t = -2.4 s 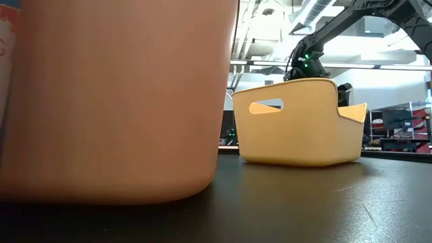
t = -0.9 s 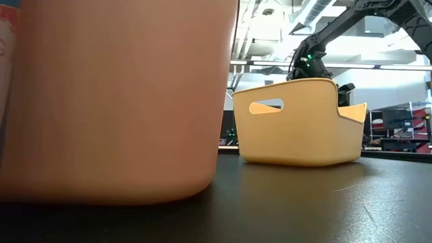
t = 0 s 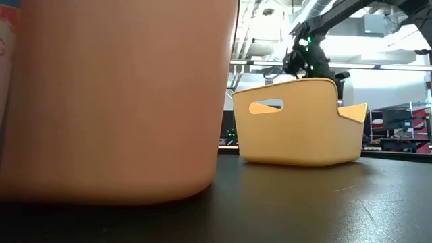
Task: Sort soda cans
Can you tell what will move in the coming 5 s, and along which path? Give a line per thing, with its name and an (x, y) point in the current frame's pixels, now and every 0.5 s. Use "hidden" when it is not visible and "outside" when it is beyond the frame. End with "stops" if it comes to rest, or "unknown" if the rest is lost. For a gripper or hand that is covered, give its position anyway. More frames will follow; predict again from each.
white and red soda can: (335, 119) (322, 87) (307, 70) (286, 41) (254, 11) hidden hidden hidden hidden hidden hidden
blue and silver soda can: (335, 119) (322, 87) (307, 70) (286, 41) (256, 12) hidden hidden hidden hidden hidden hidden

